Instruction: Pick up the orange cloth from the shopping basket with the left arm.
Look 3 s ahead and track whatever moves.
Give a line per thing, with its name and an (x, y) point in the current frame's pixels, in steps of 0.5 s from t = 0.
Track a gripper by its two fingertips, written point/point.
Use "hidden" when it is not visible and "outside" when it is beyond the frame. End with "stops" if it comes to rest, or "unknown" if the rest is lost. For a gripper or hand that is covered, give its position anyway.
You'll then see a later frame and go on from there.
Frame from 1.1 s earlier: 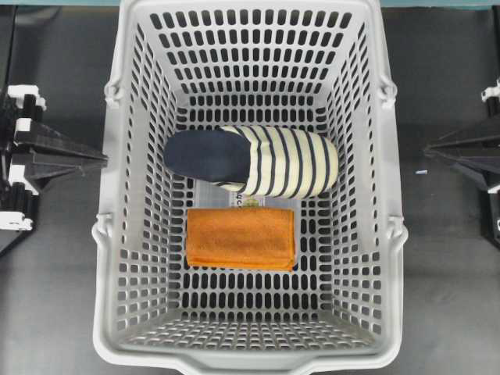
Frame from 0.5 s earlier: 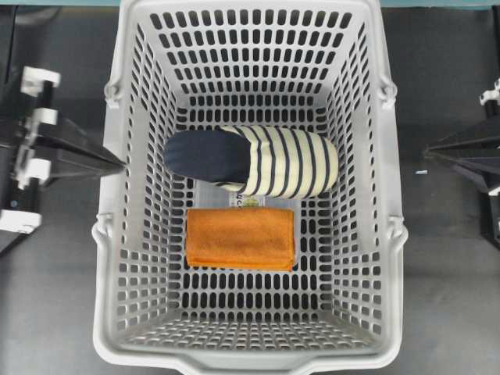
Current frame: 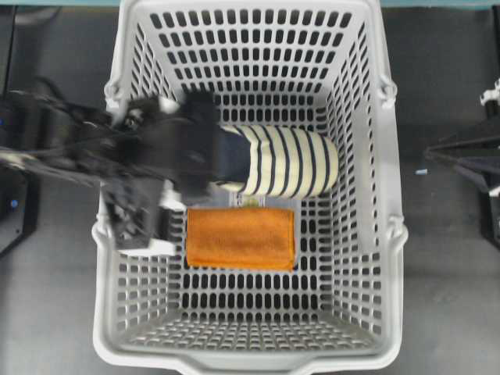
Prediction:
orange cloth: (241, 239) (241, 239) (241, 241) (241, 243) (240, 228) (239, 209) (238, 190)
robot's left gripper: (219, 192)/(218, 199) (248, 192)/(249, 256) (257, 210)/(258, 268) (252, 221)/(252, 266) (255, 219)/(255, 232) (256, 174)/(257, 191) (260, 165)/(261, 182)
robot's right gripper: (447, 154)/(445, 142) (451, 154)/(450, 142) (449, 155)/(448, 143) (449, 156)/(447, 143) (449, 156)/(448, 144) (456, 154)/(455, 142) (459, 154)/(458, 142)

